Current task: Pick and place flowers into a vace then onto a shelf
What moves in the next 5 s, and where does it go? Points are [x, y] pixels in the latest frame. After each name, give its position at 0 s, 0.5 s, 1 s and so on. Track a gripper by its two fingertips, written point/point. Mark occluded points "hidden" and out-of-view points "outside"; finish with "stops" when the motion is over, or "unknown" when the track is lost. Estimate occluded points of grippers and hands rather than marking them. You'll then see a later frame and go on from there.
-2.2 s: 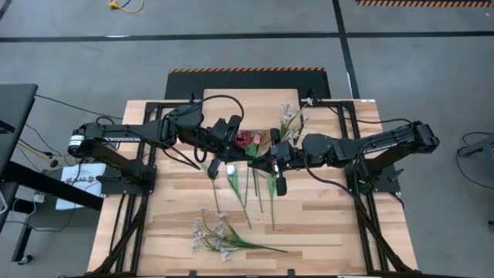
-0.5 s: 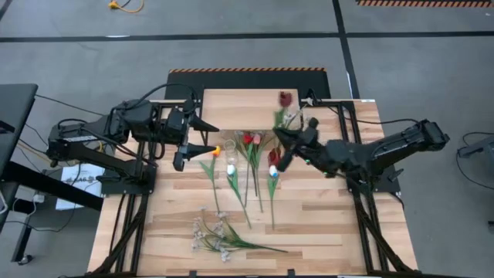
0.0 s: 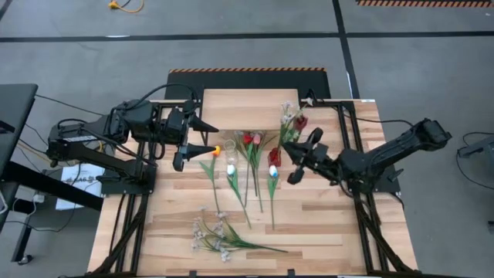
dark red tulip: [289, 137] [284, 133] [281, 131] [282, 132] [280, 135] [279, 139] [277, 143] [275, 149] [269, 154] [263, 159] [262, 161]
robot's left gripper: [218, 131]/[216, 148] [218, 131]/[216, 148] [218, 132]/[216, 148] [218, 132]/[216, 148] [218, 132]/[216, 149] [218, 133]/[216, 149] [218, 133]/[216, 149] [218, 133]/[216, 149] [218, 133]/[216, 150] [218, 133]/[216, 150] [199, 141]/[192, 158]
robot's right gripper: [281, 140]/[281, 140] [275, 135]/[275, 135] [274, 133]/[274, 133] [274, 134]/[275, 133] [273, 135]/[275, 133] [271, 142]/[273, 141] [271, 146]/[273, 144] [270, 149]/[272, 148] [270, 154]/[274, 149] [269, 162]/[273, 156] [271, 181]/[274, 174]

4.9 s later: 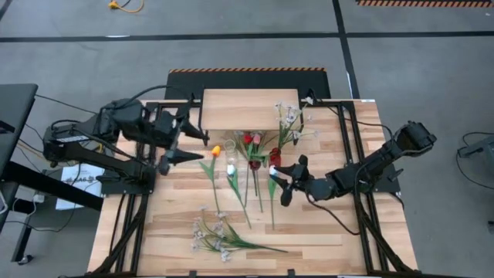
white tulip: [272, 190] [272, 190] [272, 190] [272, 190] [272, 190] [272, 190] [272, 190] [272, 190] [272, 190] [275, 198] [280, 202]
robot's left gripper: [208, 139]/[202, 156] [176, 137]/[167, 154] [166, 138]/[157, 155] [156, 137]/[146, 155] [153, 138]/[143, 156] [154, 140]/[144, 157] [154, 140]/[145, 158] [155, 141]/[145, 158] [155, 141]/[145, 158] [155, 140]/[145, 158] [156, 136]/[149, 153]
robot's right gripper: [270, 175]/[274, 169] [272, 192]/[273, 187] [273, 196]/[276, 191] [268, 202]/[272, 200] [260, 201]/[265, 199] [273, 198]/[278, 197] [270, 192]/[274, 191] [269, 197]/[274, 195] [272, 198]/[275, 197] [289, 209]/[289, 209] [278, 209]/[278, 209]

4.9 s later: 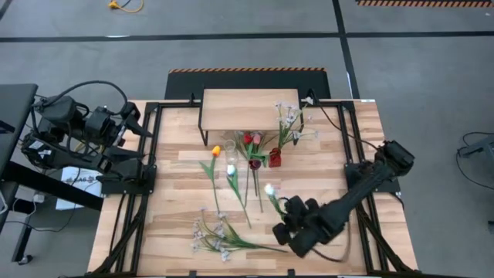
white tulip: [278, 208] [289, 174] [313, 142] [312, 140] [312, 139] [306, 135] [293, 133] [286, 135] [285, 135] [283, 133] [279, 133]
robot's left gripper: [156, 137]/[148, 154] [158, 130]/[151, 147] [159, 124]/[154, 141] [167, 121]/[164, 138] [181, 121]/[179, 138] [180, 118]/[178, 136] [182, 117]/[180, 134] [191, 138]/[186, 153] [203, 147]/[199, 161] stops
robot's right gripper: [282, 217]/[282, 217] [287, 182]/[287, 182] [309, 151]/[309, 151] [311, 165]/[311, 165] [312, 157]/[312, 157] [301, 142]/[301, 142] [287, 140]/[287, 140] [282, 141]/[282, 141] [282, 141]/[282, 141] [281, 136]/[281, 136] [276, 139]/[276, 138]

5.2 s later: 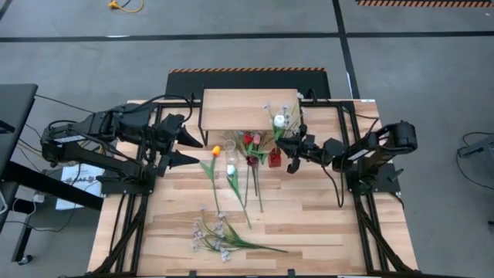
white tulip: [278, 133] [269, 145] stops
robot's left gripper: [203, 147]/[200, 161] [203, 147]/[200, 160] [202, 149]/[199, 162] [198, 156]/[193, 171] [195, 168]/[189, 184] [189, 177]/[182, 193] [183, 188]/[173, 204] [179, 196]/[168, 211] stops
robot's right gripper: [275, 141]/[275, 139] [274, 146]/[275, 143] [277, 151]/[277, 148] [288, 157]/[288, 153] [287, 171]/[286, 166] [287, 202]/[286, 197] [273, 230]/[273, 225] [270, 248]/[270, 244] [273, 253]/[274, 249] [275, 256]/[275, 252] [272, 253]/[272, 249]

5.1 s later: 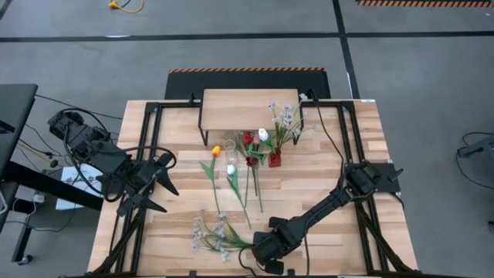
bunch of small white flowers: [226, 239] [225, 241] [224, 238] [222, 235] [209, 217] [182, 196] [164, 187] [157, 171] [151, 165] [148, 155] [145, 133]
robot's left gripper: [179, 196]/[167, 211] [178, 196]/[167, 211] [178, 196]/[167, 212] [176, 198]/[165, 213] [181, 190]/[172, 206] [202, 174]/[195, 194] [207, 157]/[200, 179] [220, 157]/[211, 179] [219, 163]/[210, 182] [215, 168]/[214, 172] [205, 158]/[205, 159]
robot's right gripper: [273, 254]/[273, 250] [273, 253]/[273, 253] [265, 257]/[265, 257] [279, 254]/[279, 253] [275, 219]/[275, 219] [248, 191]/[248, 191] [231, 183]/[231, 183] [226, 176]/[226, 176] [218, 172]/[218, 172] [218, 173]/[218, 173] [221, 180]/[219, 166]

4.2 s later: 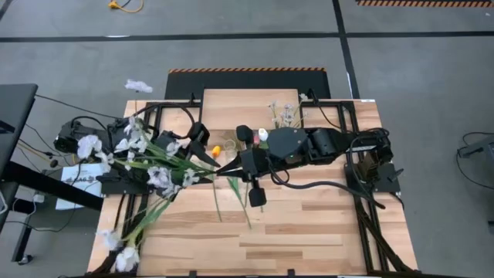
bunch of small white flowers: [149, 168] [147, 146] [144, 125] [152, 112] [174, 110] [190, 111] [197, 113] [203, 116] [205, 117] [205, 129] [209, 139]
robot's left gripper: [219, 167]/[213, 180] [214, 167]/[214, 167] [200, 144]/[200, 145] [200, 136]/[200, 136] [214, 136]/[214, 136] [223, 129]/[223, 129] [234, 126]/[234, 126] [230, 132]/[230, 132] [226, 132]/[227, 134] [225, 130]/[228, 137] [225, 136]/[229, 147]
robot's right gripper: [218, 173]/[218, 173] [218, 175]/[218, 171] [226, 174]/[226, 155] [282, 142]/[285, 125] [313, 158]/[314, 145] [319, 160]/[320, 153] stops

